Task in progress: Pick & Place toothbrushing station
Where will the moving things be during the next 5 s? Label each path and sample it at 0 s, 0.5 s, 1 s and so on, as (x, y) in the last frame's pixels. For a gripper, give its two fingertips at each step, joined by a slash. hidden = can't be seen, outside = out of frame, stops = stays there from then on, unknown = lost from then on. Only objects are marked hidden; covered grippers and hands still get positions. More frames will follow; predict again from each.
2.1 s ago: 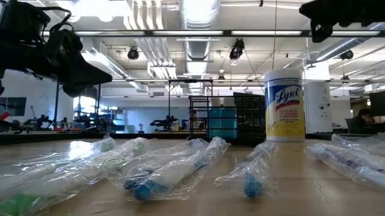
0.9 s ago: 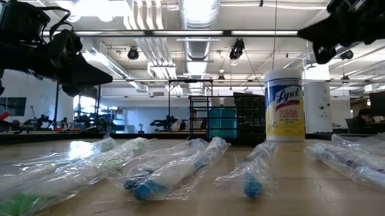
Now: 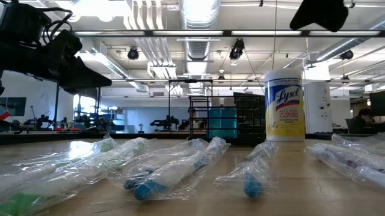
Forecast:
orange toothbrush in plastic wrapper: (378, 143) (378, 143) (378, 143) (378, 143) (378, 143) (376, 138) (352, 107) (315, 42) (280, 15) (288, 31) (301, 46)
robot's left gripper: (110, 85)/(109, 85) (109, 87)/(108, 86) (108, 89)/(107, 88) (107, 90)/(106, 90) (106, 93)/(105, 93) stops
robot's right gripper: (292, 29)/(292, 30) (358, 75)/(361, 77) (350, 97)/(370, 98) (337, 124)/(358, 124) (353, 148)/(373, 146) (364, 159)/(369, 157) (341, 144)/(341, 144) outside outside outside (298, 2)/(298, 2)

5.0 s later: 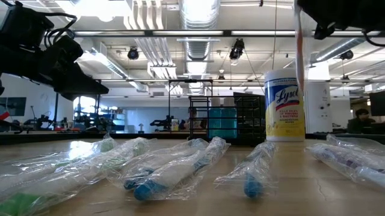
orange toothbrush in plastic wrapper: (301, 46) (269, 29) (246, 47) (244, 71) (247, 86) (245, 95) stops
robot's left gripper: (106, 93)/(105, 93) (108, 87)/(108, 87) (108, 89)/(107, 88) (108, 89)/(107, 88) (108, 89)/(107, 88) (108, 89)/(107, 88) (108, 89)/(107, 88) (106, 88)/(106, 87) (93, 69)/(93, 69) (74, 68)/(74, 67) (71, 128)/(72, 121)
robot's right gripper: (298, 2)/(298, 2) outside (247, 11)/(247, 11) (240, 35)/(240, 35) (241, 52)/(241, 52) (239, 64)/(239, 65) (240, 57)/(241, 59) (257, 31)/(257, 35) (281, 34)/(281, 34) stops

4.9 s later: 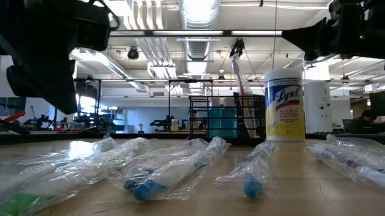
green and white toothbrush in plastic wrapper: (78, 176) (76, 177) (79, 172) (89, 159) (99, 146) (140, 55) (133, 19) (139, 33) (172, 37) (196, 42) (198, 56)
light green toothbrush in plastic wrapper: (55, 162) (53, 163) (51, 161) (49, 155) (47, 149) (48, 146) stops
robot's left gripper: (70, 111)/(70, 104) (108, 141)/(124, 133) (106, 144)/(123, 138) (117, 160)/(134, 160) (144, 152)/(145, 152) (184, 33)/(184, 32) outside (143, 18)/(143, 18) (176, 10)/(176, 10) (205, 38)/(205, 38) (207, 36)/(207, 35)
robot's right gripper: (282, 33)/(282, 33) (282, 35)/(282, 35) (281, 37)/(281, 37) (281, 41)/(281, 41) (280, 44)/(280, 44) (280, 44)/(280, 44) (280, 44)/(280, 44) (293, 22)/(293, 23) (295, 11)/(295, 11) (288, 17)/(288, 17) (288, 17)/(288, 17)

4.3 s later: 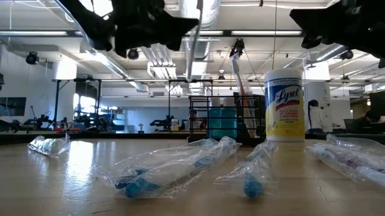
green and white toothbrush in plastic wrapper: (195, 36) (197, 50) (199, 65) (200, 79) (198, 90) (198, 97) (201, 98) stops
robot's left gripper: (198, 20)/(198, 20) (207, 42)/(207, 42) (207, 47)/(207, 47) (201, 65)/(201, 65) (197, 78)/(197, 78) (197, 85)/(197, 85) (196, 63)/(193, 56) (139, 46)/(136, 42) (95, 62)/(95, 61) (68, 89)/(68, 89) (69, 110)/(47, 110)
robot's right gripper: (291, 13)/(291, 13) (288, 17)/(288, 17) (288, 17)/(288, 17) (288, 16)/(288, 16) (289, 16)/(289, 16) (288, 17)/(288, 17) (288, 17)/(288, 17) (288, 17)/(288, 17) (288, 17)/(288, 17) (283, 27)/(283, 27) (282, 31)/(282, 31)

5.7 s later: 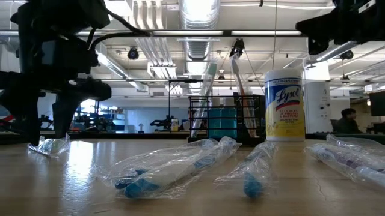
light green toothbrush in plastic wrapper: (49, 146) (48, 146) (82, 105) (121, 47) (109, 37) (97, 27) (92, 34) (94, 17) (136, 1) (176, 24) (198, 63)
robot's left gripper: (61, 142)/(38, 144) (52, 162)/(39, 164) (97, 107)/(96, 107) outside outside (96, 3)/(96, 3) (95, 26)/(95, 26) (94, 3)/(94, 3) outside outside (208, 43)/(208, 43)
robot's right gripper: (296, 26)/(296, 26) (303, 38)/(303, 38) stops

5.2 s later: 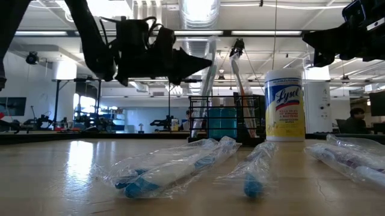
light green toothbrush in plastic wrapper: (206, 78) (207, 91) (205, 95) stops
robot's left gripper: (211, 60)/(211, 60) (213, 81)/(213, 81) (207, 84)/(207, 84) (204, 90)/(204, 89) (198, 67)/(197, 64) (139, 26)/(139, 26) (119, 42)/(118, 42) (114, 55)/(114, 55) (105, 52)/(105, 52) (103, 48)/(103, 47) (103, 46)/(102, 46)
robot's right gripper: (303, 37)/(303, 37) (303, 37)/(303, 37) (303, 37)/(303, 37) (303, 37)/(303, 37) (303, 37)/(303, 37) (303, 37)/(303, 37) (303, 37)/(303, 37) (303, 37)/(303, 37) (303, 38)/(303, 38) (298, 26)/(298, 27) (279, 17)/(279, 17)

